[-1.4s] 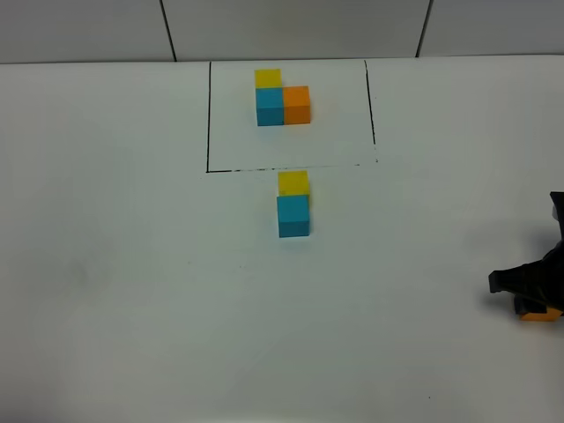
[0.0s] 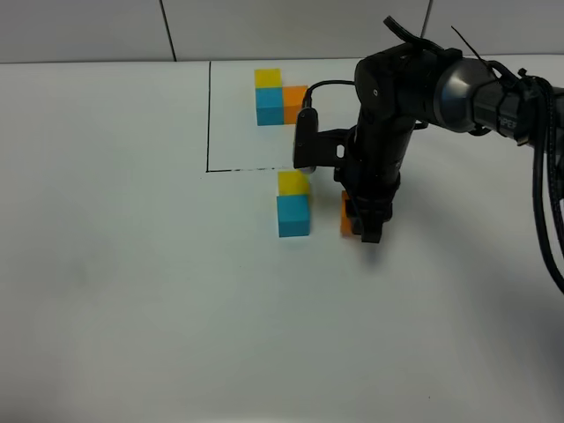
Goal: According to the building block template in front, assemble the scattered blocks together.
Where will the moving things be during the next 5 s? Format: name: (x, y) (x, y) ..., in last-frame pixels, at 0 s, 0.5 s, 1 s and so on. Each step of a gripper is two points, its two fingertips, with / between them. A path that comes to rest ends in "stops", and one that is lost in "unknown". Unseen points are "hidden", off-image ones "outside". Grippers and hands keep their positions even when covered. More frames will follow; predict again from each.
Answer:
orange block: (357, 214) (349, 214) (341, 214) (334, 213) (323, 214) (321, 215) (318, 216) stops
black gripper: (361, 232)/(360, 205) (354, 232)/(352, 205) (346, 233)/(345, 205) (338, 233)/(337, 205) (330, 234)/(328, 206) (327, 235)/(325, 207) (324, 236)/(323, 208) (333, 231)/(331, 205) (357, 220)/(353, 195) (381, 209)/(375, 186) (479, 131)/(480, 109)

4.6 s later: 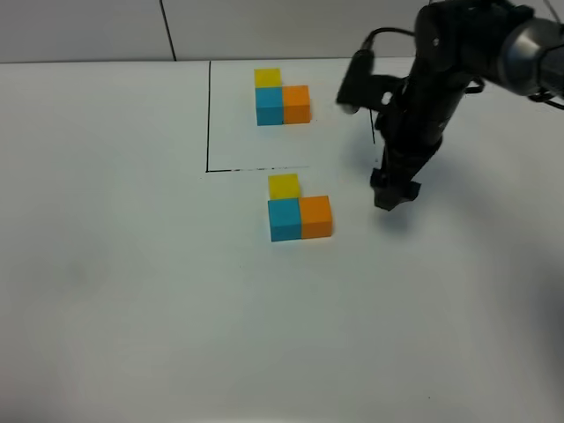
black gripper: (383, 208)/(378, 185) (479, 131)/(480, 109) outside outside outside outside outside outside outside outside outside

